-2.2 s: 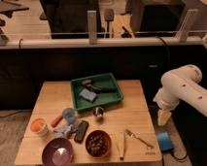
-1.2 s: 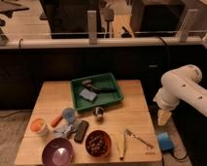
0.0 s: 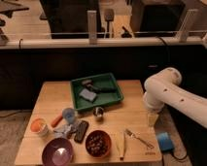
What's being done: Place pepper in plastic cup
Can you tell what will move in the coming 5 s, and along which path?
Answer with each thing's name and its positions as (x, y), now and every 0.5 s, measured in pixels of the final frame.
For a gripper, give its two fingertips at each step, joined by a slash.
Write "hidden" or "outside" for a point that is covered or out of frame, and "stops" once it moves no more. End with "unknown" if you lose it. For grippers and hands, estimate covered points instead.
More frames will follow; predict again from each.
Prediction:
robot's right gripper: (148, 123)/(141, 100) (140, 123)/(132, 101) (132, 122)/(123, 100) (126, 122)/(116, 100) (121, 122)/(111, 100) (117, 121)/(107, 100) (114, 121)/(103, 100) (111, 121)/(100, 100) (108, 121)/(96, 100) (106, 120)/(94, 99) (103, 118)/(90, 98)

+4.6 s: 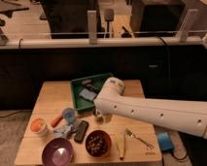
robot's right gripper: (105, 120)/(93, 99) (103, 118)/(89, 98) (100, 115)/(87, 98) (94, 110)/(86, 101) (88, 106)/(86, 104) (88, 108)/(80, 101) (84, 107)/(78, 103) (79, 106)/(77, 104) (76, 106)/(74, 105) (73, 106)/(71, 105) (72, 107)/(70, 106)

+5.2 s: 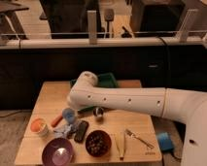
robot's right gripper: (71, 108)/(69, 107) (70, 109)/(67, 108) (68, 110)/(66, 109) (66, 112)/(64, 111) (65, 114)/(63, 113) (63, 115)/(61, 115) (61, 117)/(59, 117) (59, 120)/(56, 120) (56, 123)/(53, 122) (52, 126)/(49, 125) (52, 128)/(45, 128)

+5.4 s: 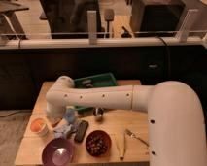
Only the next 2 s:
white paper cup: (39, 127) (39, 127) (36, 127) (29, 137) (27, 142)
orange toy food: (38, 125) (38, 125) (31, 126) (21, 141) (18, 150)
robot's right gripper: (58, 124)/(39, 120) (62, 127)/(38, 122) (60, 128)/(38, 122) (58, 130)/(37, 121) (61, 129)/(42, 119)

